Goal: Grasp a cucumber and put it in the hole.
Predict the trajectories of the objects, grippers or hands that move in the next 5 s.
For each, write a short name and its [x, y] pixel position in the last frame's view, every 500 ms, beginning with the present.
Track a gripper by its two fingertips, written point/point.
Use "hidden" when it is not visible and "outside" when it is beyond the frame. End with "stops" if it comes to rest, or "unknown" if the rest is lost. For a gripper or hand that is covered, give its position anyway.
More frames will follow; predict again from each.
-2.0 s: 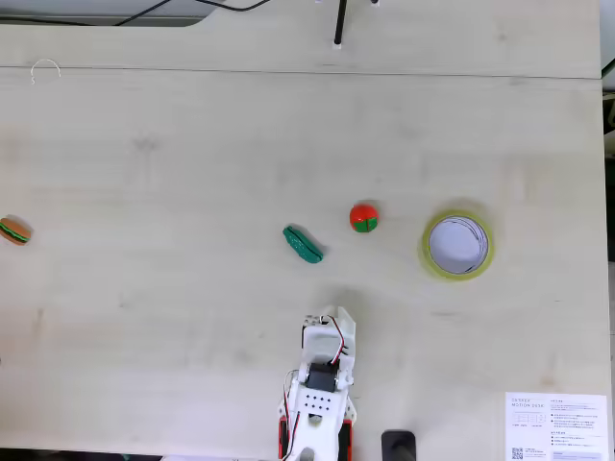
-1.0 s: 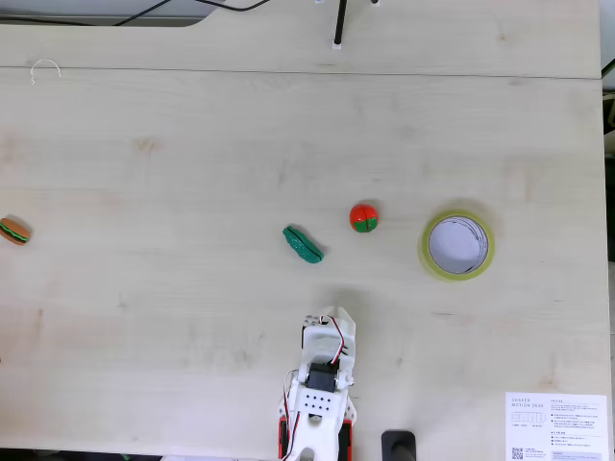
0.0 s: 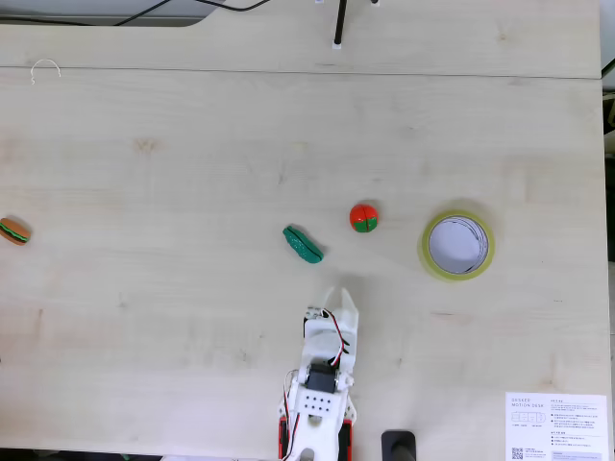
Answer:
gripper: [345, 293]/[342, 293] [350, 271]/[344, 270] [333, 249]/[316, 248] [312, 242]/[295, 243] [324, 231]/[308, 231] [325, 223]/[308, 224] [324, 234]/[292, 253] [317, 245]/[295, 264] [312, 248]/[295, 264] [312, 245]/[294, 262] [312, 248]/[299, 259]

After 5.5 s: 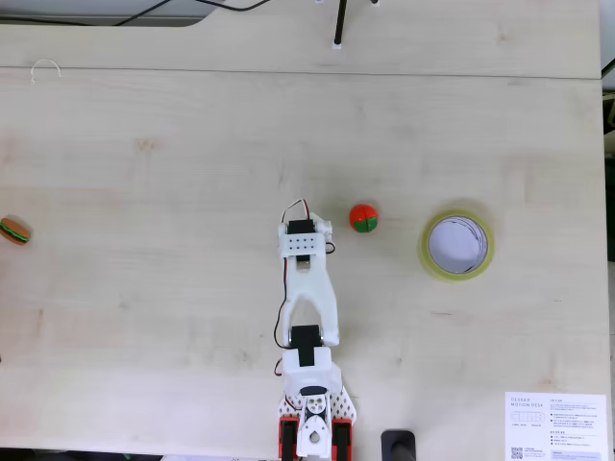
gripper: [312, 251]/[304, 259] [312, 245]/[304, 253] [352, 225]/[341, 231] [399, 229]/[383, 233] [354, 206]/[327, 213] [324, 198]/[287, 198] [323, 215]/[286, 213] [322, 223]/[287, 222] [322, 216]/[289, 217] [323, 215]/[292, 216] [323, 216]/[294, 217]

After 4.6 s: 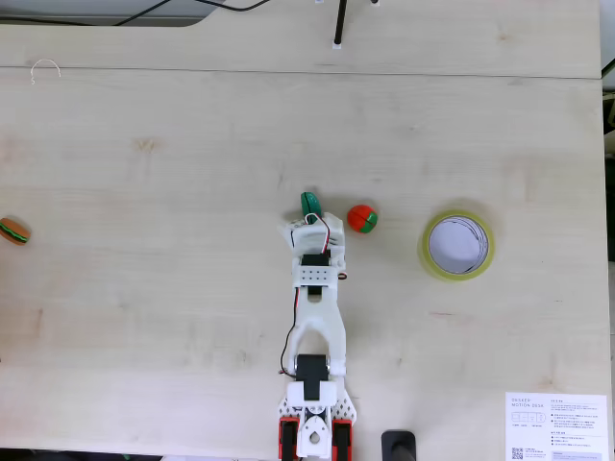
green toy cucumber: [312, 216] [312, 216] [312, 216] [315, 213] [319, 206] [345, 200] [399, 204] [448, 218] [462, 225] [459, 244] [457, 249]
gripper: [323, 217]/[292, 217] [323, 216]/[295, 217] [322, 217]/[308, 217] [322, 217]/[312, 217] [322, 207]/[312, 207] [348, 196]/[338, 195] [408, 208]/[397, 204] [464, 228]/[455, 222] [473, 238]/[464, 231] [472, 238]/[450, 221] [472, 239]/[442, 215]

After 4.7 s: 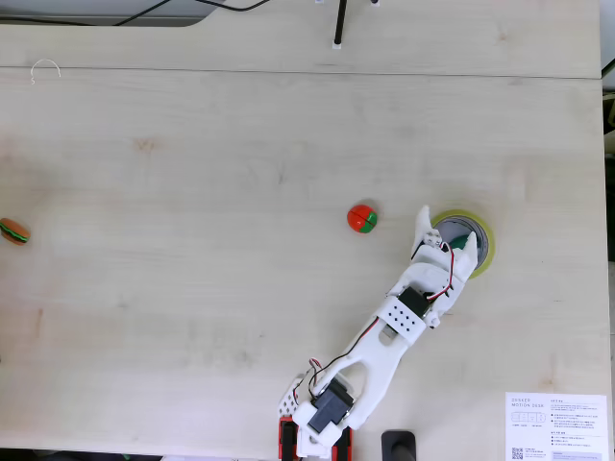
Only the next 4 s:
gripper: [472, 238]/[445, 217] [471, 239]/[440, 214] [473, 240]/[438, 212] [431, 257]/[396, 234] [362, 269]/[341, 263] [345, 284]/[337, 283] [340, 305]/[340, 305] [338, 314]/[338, 314] [338, 314]/[338, 314]

